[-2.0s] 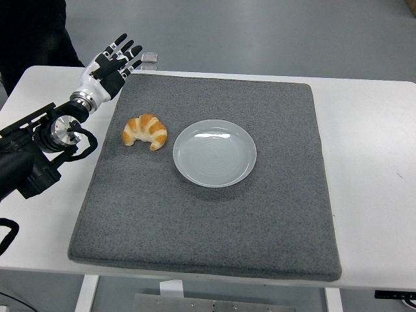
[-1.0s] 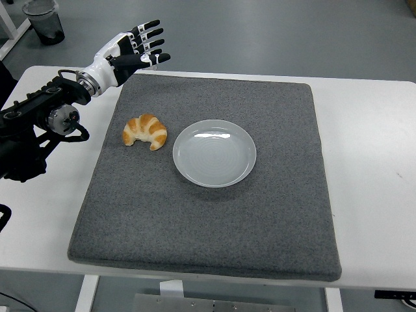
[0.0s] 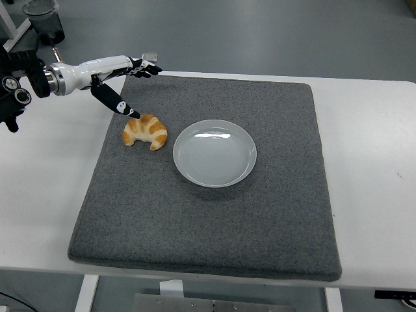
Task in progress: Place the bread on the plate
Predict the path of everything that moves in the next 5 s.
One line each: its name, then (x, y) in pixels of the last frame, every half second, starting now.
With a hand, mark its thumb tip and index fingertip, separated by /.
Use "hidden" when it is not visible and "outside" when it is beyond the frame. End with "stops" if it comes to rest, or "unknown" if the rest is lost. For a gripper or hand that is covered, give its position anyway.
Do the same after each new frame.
croissant: (146, 131) (146, 131) (146, 131) (146, 131) (145, 130) (145, 130) (144, 129) (149, 115) (152, 89) (159, 62) (181, 52)
white and black robot hand: (140, 117)/(161, 70) (135, 133)/(163, 91) (134, 141)/(163, 102) (140, 145)/(165, 110) (148, 145)/(168, 119) (150, 142)/(165, 125) (150, 140)/(165, 126) (153, 126)/(169, 112) (156, 101)/(173, 85) (163, 74)/(181, 57) (184, 65)/(204, 48)

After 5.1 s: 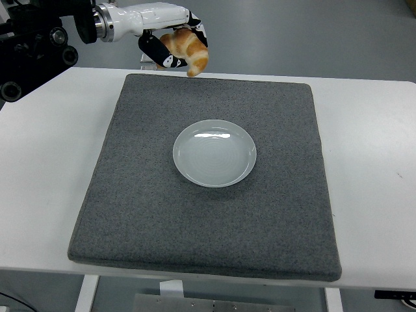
croissant: (184, 51) (216, 76) (239, 111) (226, 136) (218, 151) (214, 152) (212, 151) stops
white and black robot hand: (187, 64)/(207, 47) (218, 88)/(241, 73) (240, 123)/(264, 112) (227, 145)/(249, 137) (218, 159)/(239, 151) (214, 160)/(235, 152) (212, 160)/(234, 151) (211, 160)/(233, 152) (217, 153)/(243, 133) (228, 138)/(264, 99) (221, 67)/(227, 23)

